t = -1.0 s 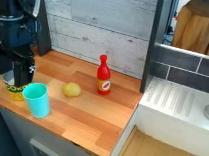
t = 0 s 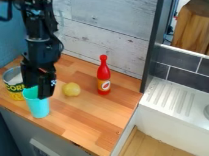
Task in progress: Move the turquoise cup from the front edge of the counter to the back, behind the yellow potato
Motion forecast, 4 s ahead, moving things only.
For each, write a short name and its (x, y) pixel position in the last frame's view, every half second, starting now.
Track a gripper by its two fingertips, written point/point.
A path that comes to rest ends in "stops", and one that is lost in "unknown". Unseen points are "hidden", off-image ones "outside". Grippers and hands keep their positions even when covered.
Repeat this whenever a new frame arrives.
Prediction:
turquoise cup: (37, 100) (37, 100) (37, 99) (35, 99) (38, 99) (42, 76) (51, 67) (58, 60) (61, 63)
robot gripper: (30, 87)/(44, 98) (34, 93)/(47, 103) (35, 99)/(48, 108) (39, 102)/(42, 105) (38, 98)/(41, 101) (43, 75)/(46, 78) (52, 66)/(55, 68) (60, 60)/(63, 62) (64, 65)/(67, 67)

